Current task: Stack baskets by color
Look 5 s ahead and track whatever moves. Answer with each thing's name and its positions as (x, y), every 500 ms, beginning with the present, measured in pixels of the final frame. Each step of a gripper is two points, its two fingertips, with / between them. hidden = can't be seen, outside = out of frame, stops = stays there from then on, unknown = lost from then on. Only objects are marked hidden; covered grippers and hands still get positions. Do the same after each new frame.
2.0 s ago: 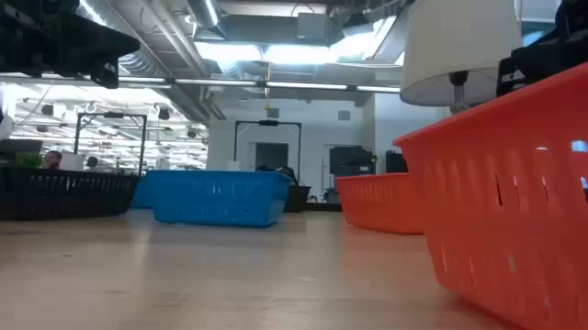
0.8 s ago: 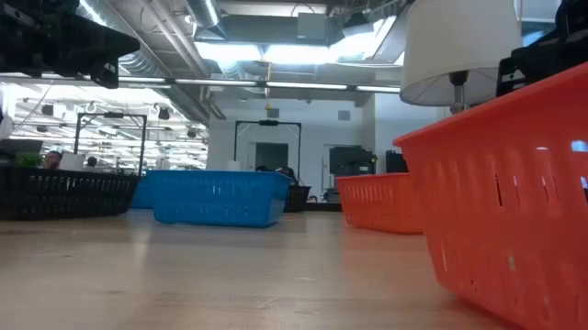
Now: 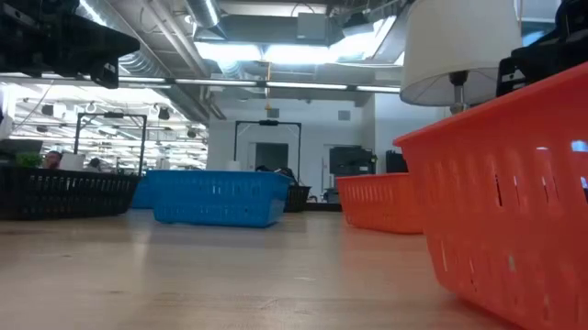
robot's left gripper: (136, 42)/(136, 42) (136, 37)/(136, 37) (154, 13)/(154, 13) (153, 52)/(153, 52) (145, 62)/(145, 62) (155, 63)/(151, 56) (184, 96)/(178, 94) (184, 169)/(175, 171) (191, 150)/(183, 151) (191, 176)/(183, 180) (185, 200)/(180, 203)
robot's right gripper: (516, 54)/(514, 54) (516, 52)/(514, 53) (515, 41)/(514, 41) (515, 35)/(513, 36) (513, 36)/(512, 37) (513, 36)/(512, 37) (513, 36)/(512, 37) (513, 34)/(512, 35) (513, 34)/(512, 35) (513, 37)/(512, 38) (513, 40)/(512, 40)

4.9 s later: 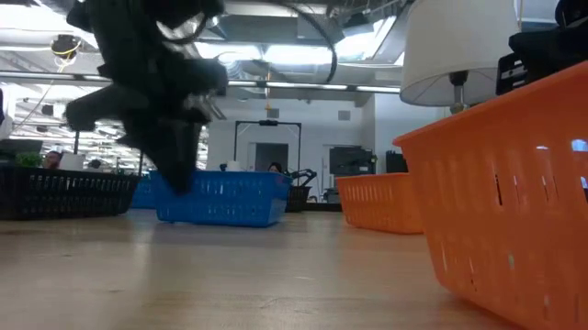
blue plastic basket: (221, 198) (214, 170) (199, 99) (168, 98) (149, 122) (135, 144) (147, 155) (161, 166) (160, 191) stops
blue plastic basket: (148, 193) (148, 193) (148, 193) (148, 193) (148, 193) (148, 193) (151, 194) (158, 194) stops
robot's left gripper: (189, 189)/(182, 192) (193, 180)/(193, 180) (171, 95)/(171, 95) (162, 103)/(162, 103) (143, 113)/(143, 113) (110, 134)/(110, 134) (128, 151)/(128, 151) (146, 157)/(146, 157) (149, 145)/(149, 144) (121, 37)/(116, 28) outside
robot's right gripper: (513, 39)/(512, 40) (488, 56)/(487, 56) (480, 26)/(480, 27) (477, 6)/(476, 6) (476, 4)/(475, 5) (471, 11)/(471, 11) (471, 11)/(471, 12) (471, 12)/(470, 12) (471, 12)/(470, 12) outside outside

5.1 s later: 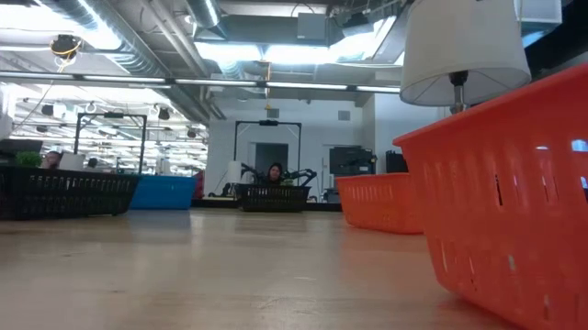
blue plastic basket: hidden hidden hidden hidden hidden hidden hidden (158, 100) (159, 119) (160, 138) (161, 158)
robot's left gripper: outside outside outside outside outside outside (103, 58)/(103, 58) (160, 90)/(160, 90) (155, 115)/(155, 115) (164, 143)/(164, 143) (165, 146)/(166, 146)
robot's right gripper: outside outside outside outside outside outside outside outside outside/(430, 0) (427, 6)/(427, 6) (427, 6)/(427, 6)

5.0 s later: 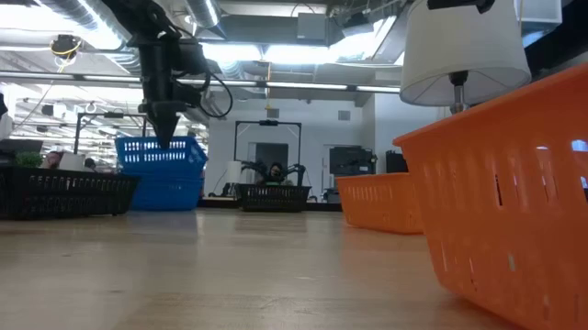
blue plastic basket: (161, 158) (160, 165) (160, 166) (162, 187) stops
robot's left gripper: (165, 146)/(166, 146) (165, 136)/(166, 138) (174, 136)/(174, 136) (161, 154)/(161, 154) (163, 110)/(163, 110) (115, 59)/(115, 59) (107, 50)/(107, 50) (107, 50)/(107, 50) (108, 49)/(108, 49) (108, 49)/(108, 49) (112, 51)/(112, 51)
robot's right gripper: (427, 6)/(427, 6) (427, 6)/(427, 6) (427, 6)/(427, 6) (427, 6)/(427, 6) outside outside outside (400, 61)/(387, 69) (388, 156)/(371, 156) (382, 208)/(367, 205) (383, 201)/(382, 201)

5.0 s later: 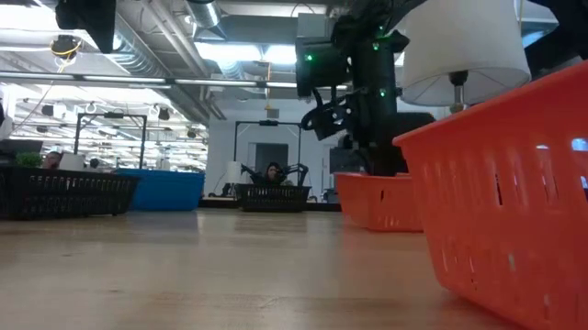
orange plastic basket: (393, 202) (366, 147) (362, 133) (366, 140) (367, 153) (370, 163) (370, 164) (368, 167) (365, 170) (365, 166) (359, 153)
orange plastic basket: hidden (379, 201) (379, 201) (379, 201) (379, 201) (379, 201) (376, 201) (371, 201) (365, 201) stops
robot's left gripper: (112, 51)/(112, 51) (117, 50)/(117, 50) (133, 46)/(133, 46) (139, 44)/(139, 44) stops
robot's right gripper: (383, 201)/(382, 201) (350, 125)/(350, 125) (367, 125)/(367, 125) (368, 131)/(368, 131) (378, 148)/(378, 148) (375, 154)/(375, 154) (377, 155)/(377, 155) (383, 169)/(383, 169) (368, 172)/(368, 172) (370, 168)/(370, 168) (365, 155)/(365, 155)

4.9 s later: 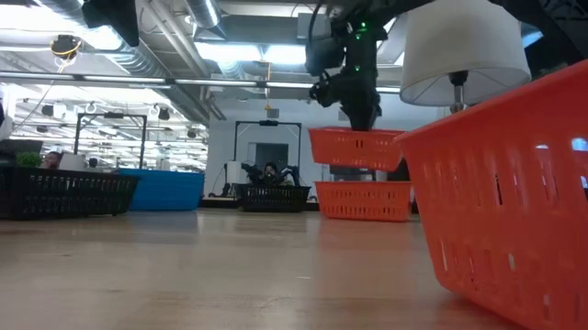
orange plastic basket: (358, 149) (362, 167) (362, 170) (361, 169) (367, 165) (365, 195) stops
robot's left gripper: (139, 44)/(139, 44) (139, 44)/(139, 44) (139, 43)/(139, 43) (139, 43)/(139, 43) (135, 42)/(135, 42) (133, 41)/(133, 41) (133, 43)/(133, 43) (135, 44)/(135, 44) (129, 35)/(129, 35) (118, 23)/(118, 23) (112, 18)/(112, 18)
robot's right gripper: (360, 149)/(360, 149) (369, 170)/(369, 170) (363, 170)/(364, 171) (362, 169)/(363, 170) (371, 164)/(372, 164) (366, 163)/(368, 165) (366, 137)/(370, 146) (420, 38)/(414, 58) outside outside (558, 73)/(510, 101)

